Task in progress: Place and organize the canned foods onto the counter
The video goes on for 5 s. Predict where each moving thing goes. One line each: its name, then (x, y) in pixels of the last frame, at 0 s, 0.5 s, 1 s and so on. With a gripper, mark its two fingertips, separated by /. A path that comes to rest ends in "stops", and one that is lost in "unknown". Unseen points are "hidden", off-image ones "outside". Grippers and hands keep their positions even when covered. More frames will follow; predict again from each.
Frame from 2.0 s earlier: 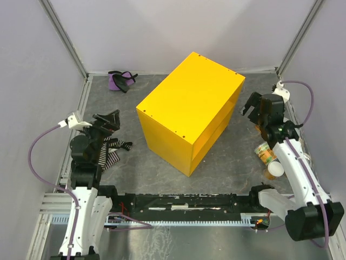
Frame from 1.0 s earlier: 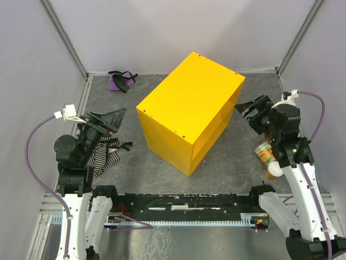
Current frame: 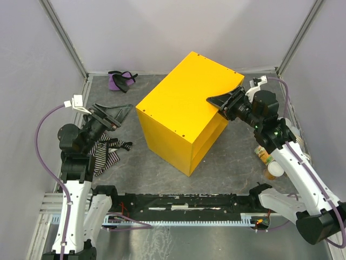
yellow shelf cabinet: (189, 111) (181, 107) (172, 105) (162, 103) (151, 102) (142, 102) stops
robot's left gripper: (125, 108)/(131, 104) (125, 107)/(131, 102) (124, 105)/(131, 99) (121, 104)/(127, 99) (110, 101)/(117, 96) (104, 102)/(111, 96) (100, 104)/(109, 94) (89, 102)/(99, 91) (84, 88)/(95, 76) (109, 63)/(120, 53) (129, 65)/(142, 58)
robot's right gripper: (208, 99)/(211, 104) (198, 89)/(198, 91) (189, 88)/(190, 90) (181, 83)/(182, 85) (167, 80)/(168, 82) (159, 79)/(159, 81) (150, 88)/(155, 95) (158, 93)/(165, 100) (189, 99)/(199, 104) (236, 105)/(255, 114) (264, 106)/(284, 116)

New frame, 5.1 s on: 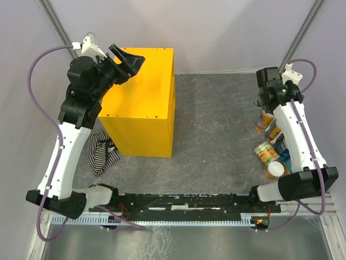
robot's right gripper: (267, 106)/(287, 116) (267, 103)/(286, 111) (263, 102)/(281, 108) (263, 111)/(281, 117) (262, 114)/(280, 119) (263, 113)/(279, 118) (259, 114)/(273, 118) (258, 112)/(274, 116) (263, 100)/(281, 106) (264, 105)/(282, 111) (261, 109)/(278, 115)

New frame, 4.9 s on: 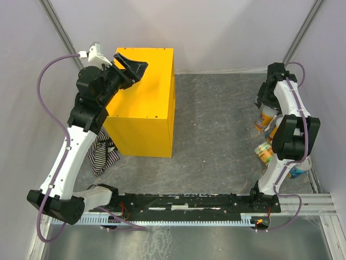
tall orange can with white lid: (266, 119) (263, 118) (244, 119) (214, 127) (208, 133) (207, 135) (207, 135) (207, 135) (204, 122) (199, 100) (195, 78)
robot's left gripper: (134, 70)/(146, 64) (134, 71)/(145, 65) (131, 74)/(143, 67) (129, 79)/(141, 73) (125, 85)/(137, 80) (126, 91)/(138, 85) (124, 92)/(135, 86) (125, 94)/(137, 89) (123, 92)/(135, 86) (117, 89)/(130, 82) (116, 85)/(128, 79)
robot's right gripper: (261, 108)/(278, 114) (260, 113)/(273, 118) (241, 114)/(255, 117) (211, 120)/(226, 120) (201, 132)/(215, 129) (198, 130)/(216, 126) (202, 135)/(221, 132) (201, 132)/(215, 129) (204, 132)/(218, 129) (202, 96)/(219, 92) (196, 73)/(214, 68)

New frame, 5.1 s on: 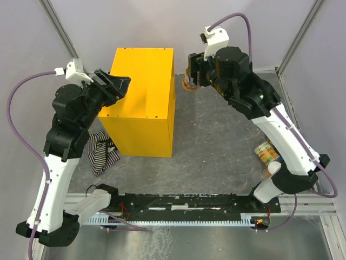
tall orange can with white lid: (194, 75) (171, 77) (153, 83) (144, 83) (143, 82) (142, 81) (142, 80) (144, 79) (145, 79) (145, 75) (141, 66)
robot's left gripper: (116, 85)/(128, 79) (117, 83)/(130, 79) (111, 88)/(125, 86) (111, 91)/(126, 92) (113, 91)/(128, 93) (124, 88)/(139, 91) (133, 87)/(148, 91) (132, 81)/(148, 86) (139, 80)/(155, 85) (138, 76)/(154, 80) (130, 70)/(146, 71)
robot's right gripper: (188, 70)/(206, 64) (153, 78)/(171, 66) (140, 86)/(157, 73) (134, 84)/(151, 72) (128, 72)/(152, 58) (142, 70)/(167, 58) (169, 75)/(195, 65) (173, 77)/(199, 68) (181, 76)/(208, 67) (181, 76)/(207, 67) (184, 73)/(209, 65)

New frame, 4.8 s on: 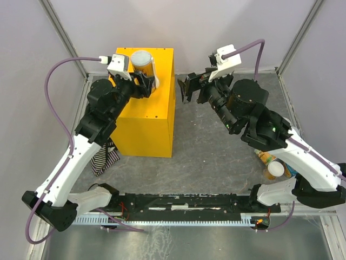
tall orange can with white lid: (144, 71) (138, 60) (126, 51) (118, 46) (122, 42) stops
robot's left gripper: (136, 74)/(152, 76) (128, 65)/(145, 64) (116, 57)/(133, 54) (111, 52)/(127, 49) (115, 48)/(131, 45) (117, 48)/(133, 45) (118, 56)/(137, 53) (116, 59)/(135, 55) (117, 62)/(137, 58) (123, 65)/(143, 62) (122, 68)/(142, 65)
robot's right gripper: (179, 77)/(205, 68) (192, 67)/(217, 61) (211, 67)/(236, 66) (235, 72)/(258, 76) (249, 90)/(270, 96) (269, 100)/(289, 110) (275, 106)/(294, 117) (278, 107)/(296, 119) (279, 110)/(297, 122) (283, 115)/(298, 127) (276, 117)/(291, 129)

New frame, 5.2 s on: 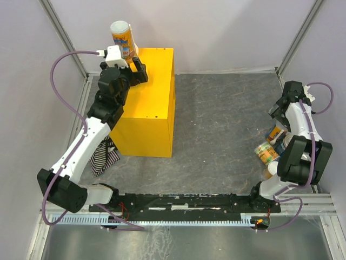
tall orange and blue can: (278, 131) (269, 126) (250, 120) (225, 116) (212, 119) (208, 121) (208, 121) (208, 121) (208, 121) (207, 119) (209, 113)
robot's left gripper: (123, 68)/(143, 65) (123, 70)/(143, 67) (122, 71)/(141, 67) (121, 73)/(141, 69) (121, 74)/(141, 70) (121, 74)/(141, 71) (122, 75)/(141, 71) (122, 75)/(142, 72) (123, 76)/(143, 73) stops
robot's right gripper: (275, 118)/(290, 131) (271, 119)/(283, 128) (248, 108)/(262, 114) (218, 110)/(232, 111) (204, 116)/(218, 114) (203, 115)/(217, 115) (199, 114)/(217, 115) (202, 120)/(220, 118) (201, 117)/(217, 115) (202, 116)/(215, 114) (205, 112)/(219, 109)

